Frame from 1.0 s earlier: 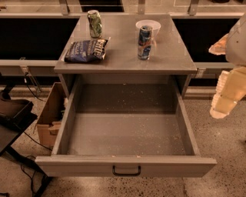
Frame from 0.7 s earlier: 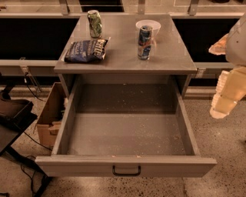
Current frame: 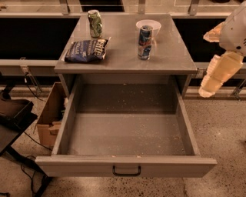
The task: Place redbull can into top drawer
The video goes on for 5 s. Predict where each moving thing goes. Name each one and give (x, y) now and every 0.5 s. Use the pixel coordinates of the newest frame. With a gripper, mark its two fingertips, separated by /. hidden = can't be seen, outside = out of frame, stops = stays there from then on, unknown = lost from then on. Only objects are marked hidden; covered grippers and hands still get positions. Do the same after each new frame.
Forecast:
blue and silver Red Bull can: (145, 43) (145, 43) (145, 43) (145, 43) (145, 43) (145, 43) (143, 44) (142, 43) (140, 42) (140, 53) (133, 96)
robot gripper: (204, 94)/(204, 37) (177, 73)/(187, 30) (156, 66)/(170, 31) (153, 64)/(167, 31) (141, 58)/(160, 31) (133, 51)/(148, 32) (131, 45)/(141, 35) (131, 44)/(140, 35) (129, 44)/(139, 34) (128, 55)/(140, 40) (121, 100)/(131, 86)

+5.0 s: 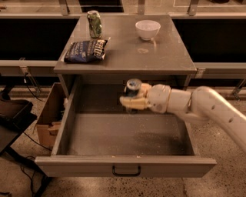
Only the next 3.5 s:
blue and silver Red Bull can: (133, 96) (131, 102) (129, 108) (129, 112) (131, 114) (133, 116) stops
robot gripper: (121, 100)/(131, 86) (120, 106)/(130, 92) (119, 112)/(128, 99) (118, 116)/(127, 101) (118, 123)/(130, 96) (118, 130)/(133, 92) (126, 123)/(139, 83) (134, 116)/(145, 74)

